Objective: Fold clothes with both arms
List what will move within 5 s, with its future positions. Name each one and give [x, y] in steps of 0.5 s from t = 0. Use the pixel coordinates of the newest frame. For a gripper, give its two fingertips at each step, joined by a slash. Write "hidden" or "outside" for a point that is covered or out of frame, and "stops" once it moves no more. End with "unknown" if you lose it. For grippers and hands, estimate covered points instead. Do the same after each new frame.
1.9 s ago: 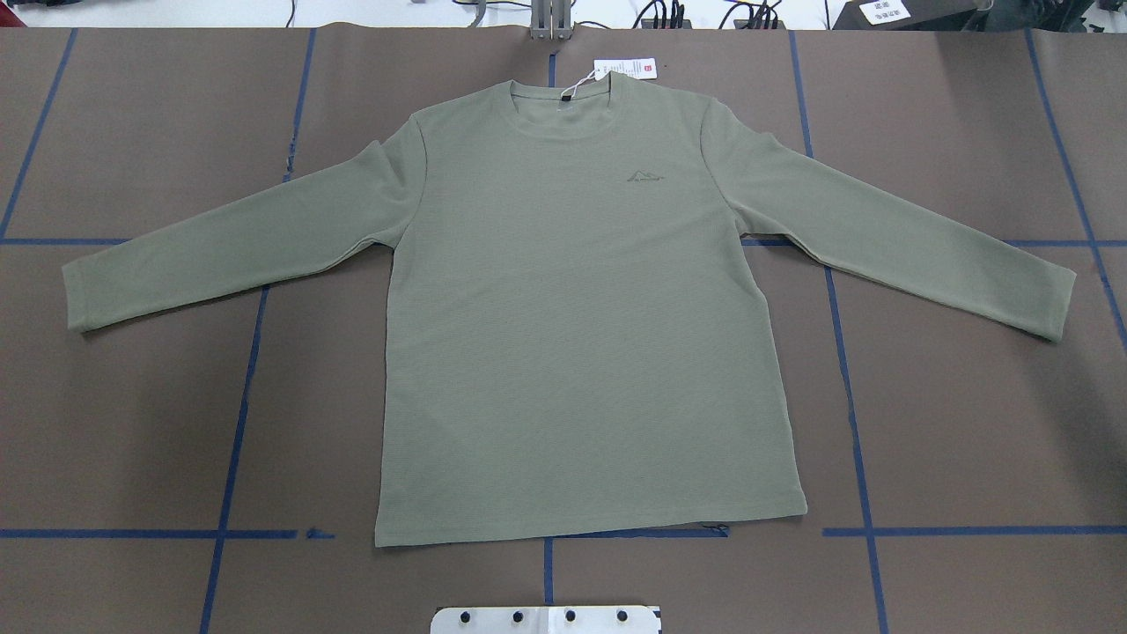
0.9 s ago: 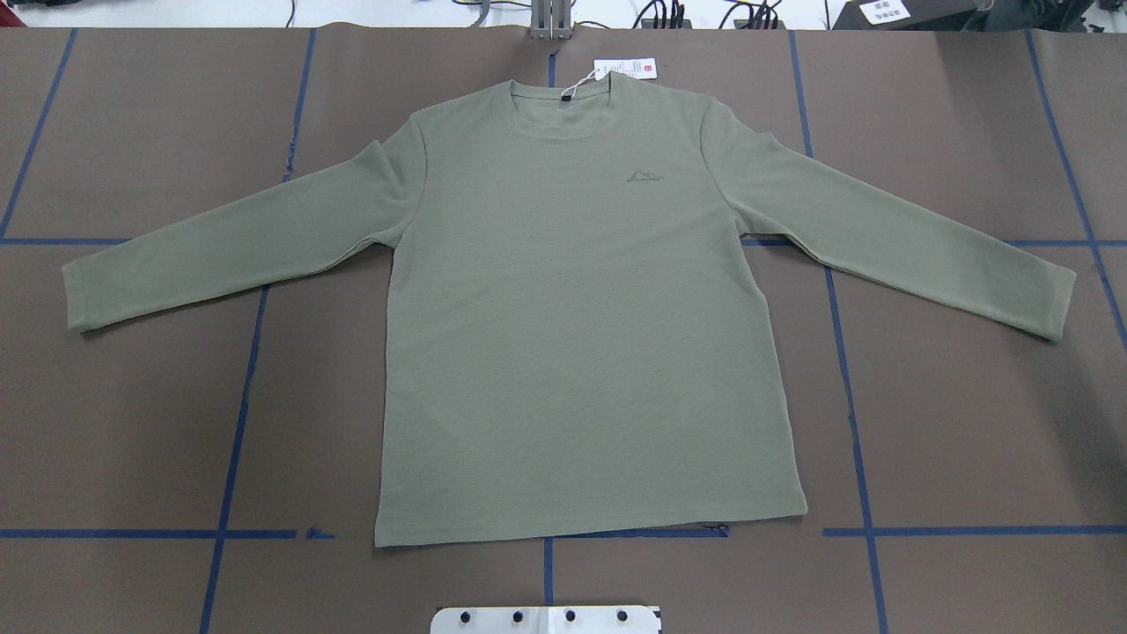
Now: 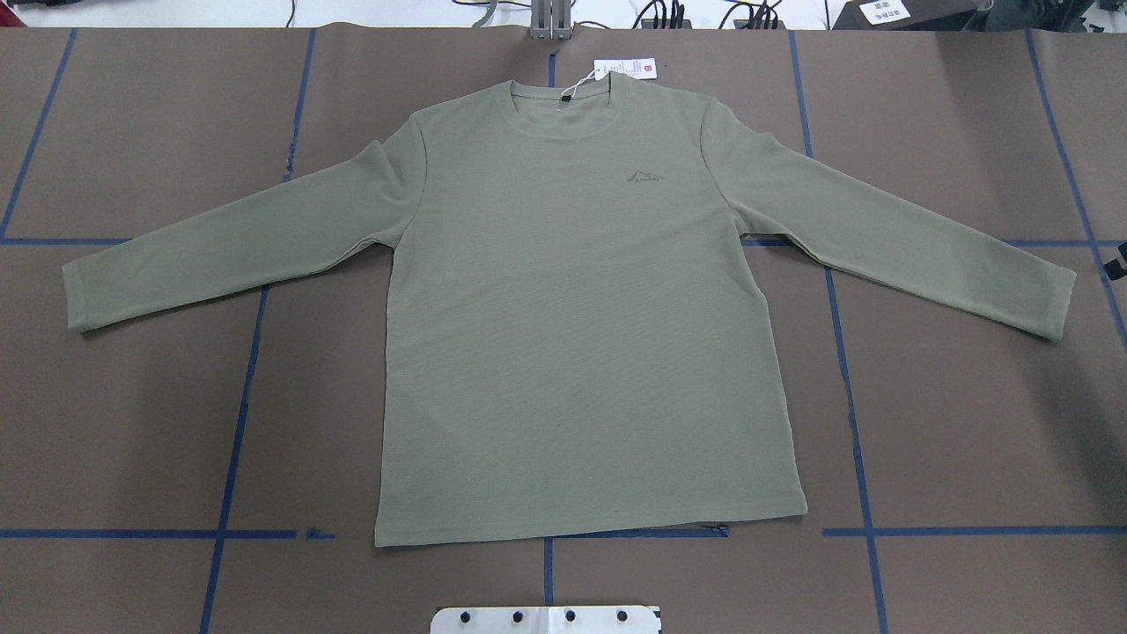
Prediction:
olive green long-sleeve shirt: [578, 303] [578, 303] [578, 303] [578, 303] [578, 303] [579, 303] [570, 303] [553, 305] [539, 308] stops
robot's right gripper: [1108, 273]/outside [1072, 266]/outside [1054, 269]/[1103, 273] [1046, 274]/[1092, 278] [1058, 282]/[1079, 284] [1055, 274]/[1057, 274] [975, 221]/[977, 221] [736, 164]/[738, 164] [503, 152]/[505, 153] [428, 165]/[432, 166] [393, 160]/[434, 173]

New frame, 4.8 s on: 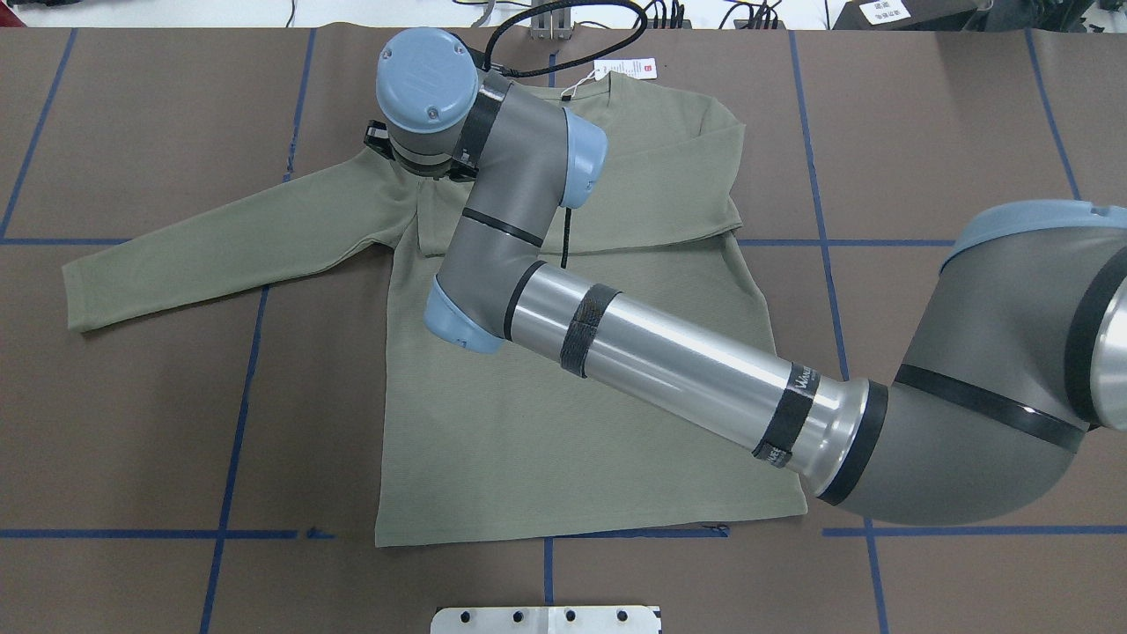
robot's left gripper: outside outside [41, 221]/[94, 225] [35, 248]/[81, 250] [38, 257]/[78, 258] [47, 262]/[85, 263] [52, 264]/[87, 265] [56, 268]/[89, 270] [58, 272]/[87, 273] [61, 274]/[83, 275] [67, 275]/[78, 275]
robot's right gripper: [413, 166]/[433, 172] [370, 149]/[435, 175] [478, 152]/[541, 182] [639, 126]/[697, 154] [674, 137]/[731, 161] [685, 142]/[742, 167] [744, 126]/[802, 150] [783, 121]/[841, 145] [789, 122]/[847, 145] [799, 119]/[857, 143] [815, 110]/[872, 137]

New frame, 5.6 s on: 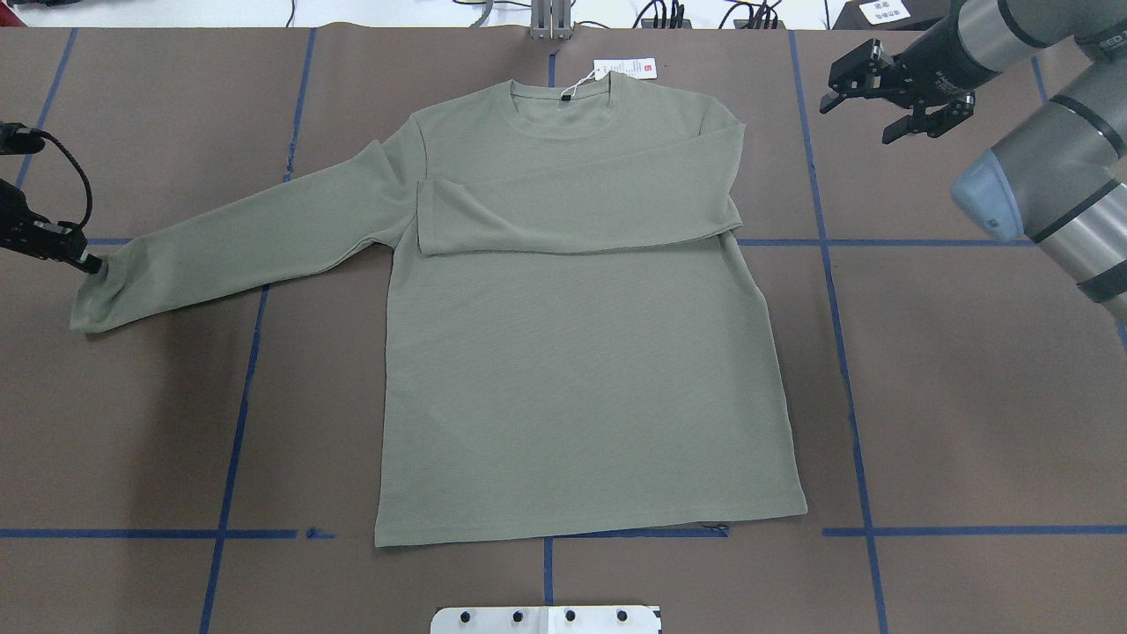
olive green long-sleeve shirt: [537, 308] [543, 308] [563, 311] [578, 313] stops
robot's left gripper: [97, 269]/[98, 269] [156, 231]/[157, 231] [365, 176]/[366, 176] [593, 140]/[594, 139] [679, 167]/[680, 166] [703, 174]/[705, 172] [701, 176]/[740, 147] [631, 209]/[671, 184] [547, 248]/[587, 225] [528, 251]/[569, 225] [522, 251]/[563, 226]
robot's right gripper: [822, 109]/[879, 137] [843, 112]/[900, 141] [876, 122]/[934, 152] [915, 139]/[973, 170] [934, 150]/[993, 182] [936, 153]/[994, 184] [925, 158]/[984, 190] [897, 207]/[956, 239] [804, 297]/[865, 333] [763, 420]/[817, 461] [767, 469]/[819, 509]

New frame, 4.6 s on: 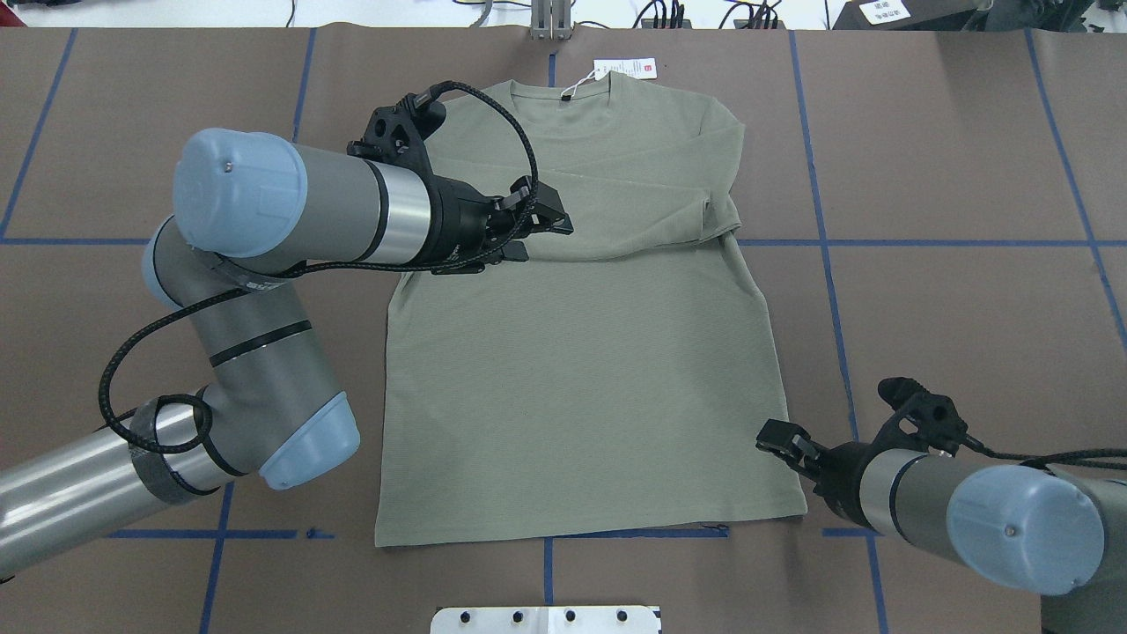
robot's left gripper: [527, 250]/[569, 225] [522, 251]/[563, 226] [520, 251]/[562, 226] [519, 251]/[560, 226] [513, 251]/[554, 226] [504, 255]/[544, 230] [457, 318]/[499, 292] [424, 432]/[469, 410] [408, 507]/[454, 485] [386, 532]/[430, 511] [374, 547]/[415, 528]
robot's right gripper: [762, 441]/[816, 482] [768, 472]/[819, 511] [773, 485]/[818, 518] [776, 493]/[819, 524] [782, 503]/[806, 519] [794, 508]/[795, 509] [785, 505]/[787, 506] [785, 501]/[786, 502] [786, 495]/[787, 496] [787, 490]/[788, 491] [787, 485]/[788, 486]

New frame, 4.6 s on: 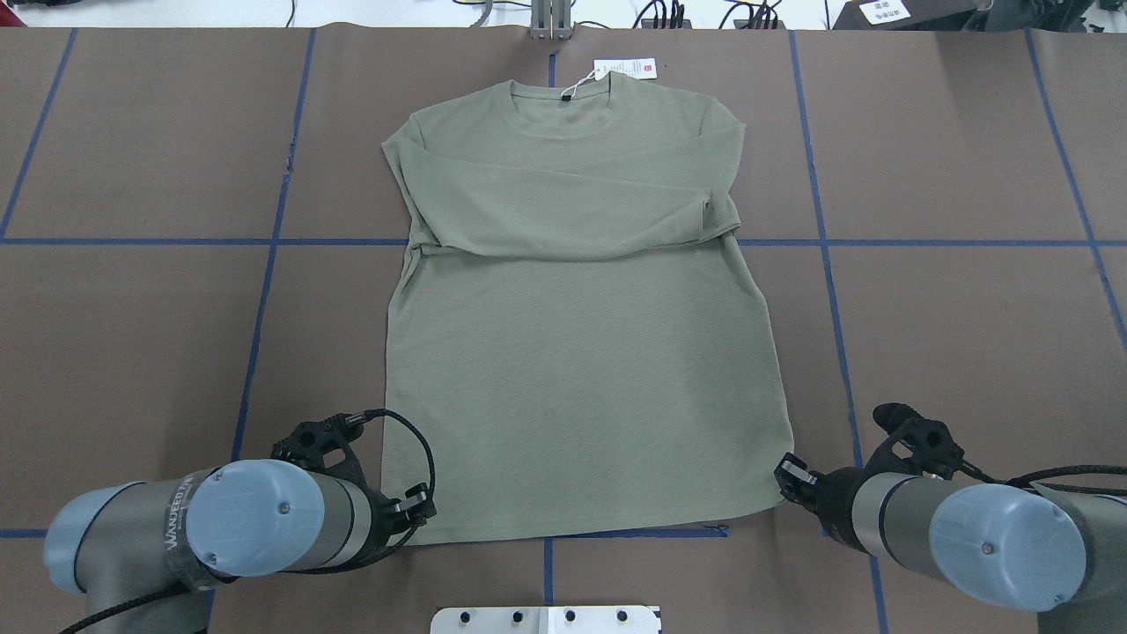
olive green long-sleeve shirt: [581, 313] [581, 313] [581, 313] [581, 318] [581, 331] [581, 343] [580, 325] [578, 279] [577, 257] [575, 241] [574, 225]
robot's left gripper: [380, 537]/[423, 516] [373, 548]/[414, 529] [367, 550]/[403, 533] [385, 544]/[390, 542] [387, 543]/[388, 543] [363, 571]/[363, 570] [356, 573]/[357, 573] [416, 406]/[417, 406] [391, 235]/[391, 235] [374, 147]/[375, 146] [389, 136]/[389, 136]
robot's right gripper: [787, 489]/[788, 490] [787, 484]/[789, 485] [787, 483]/[789, 484] [788, 482]/[790, 483] [791, 486]/[792, 487] [813, 546]/[815, 547] [818, 540]/[819, 541] [829, 412]/[831, 413] [809, 255]/[811, 255] [786, 179]/[788, 180] [758, 164]/[760, 165]

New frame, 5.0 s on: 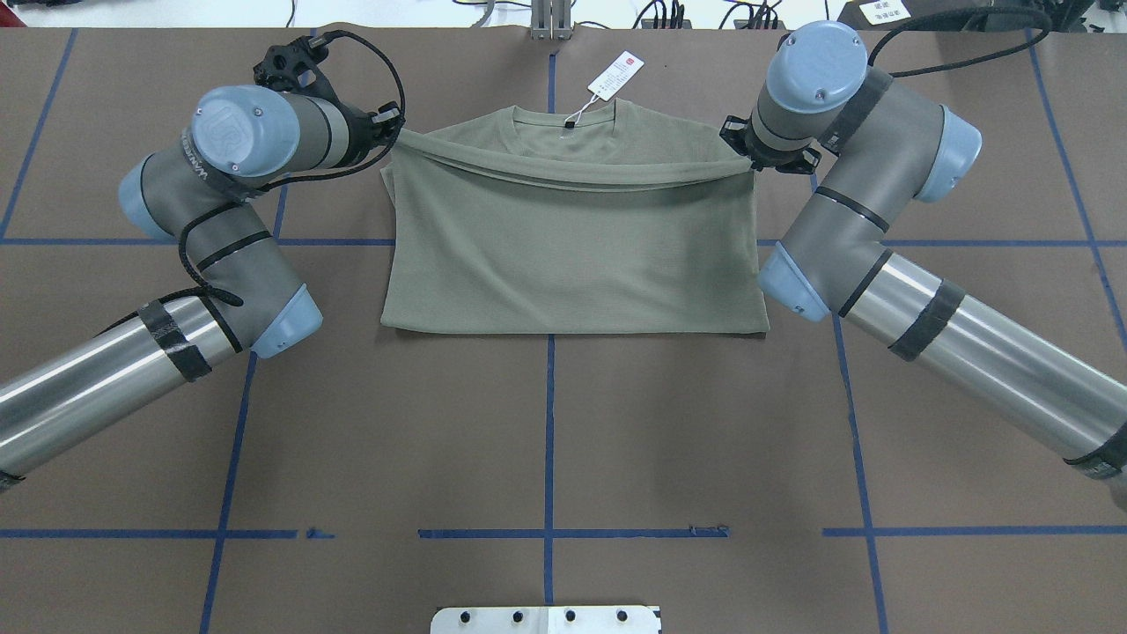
olive green long-sleeve shirt: [574, 224] [574, 223] [574, 222] [574, 222] [574, 222] [574, 222] [574, 222] [575, 223] [581, 238] [610, 280] [655, 363]
robot's left gripper: [388, 137]/[389, 137] [389, 141]/[389, 141] [389, 140]/[394, 137] [384, 137]/[406, 124] [387, 140]/[409, 127] [387, 147]/[409, 135] [386, 148]/[409, 135] [387, 148]/[410, 135] [406, 154]/[428, 141] [431, 188]/[452, 173] [432, 271]/[454, 254]
robot's right gripper: [757, 164]/[758, 165] [747, 162]/[748, 163] [732, 148]/[745, 154] [732, 154]/[765, 171] [734, 242]/[773, 266] [731, 287]/[770, 310] [738, 299]/[775, 320] [755, 321]/[766, 327] [764, 352]/[766, 353] [786, 453]/[788, 454] [777, 609]/[779, 610]

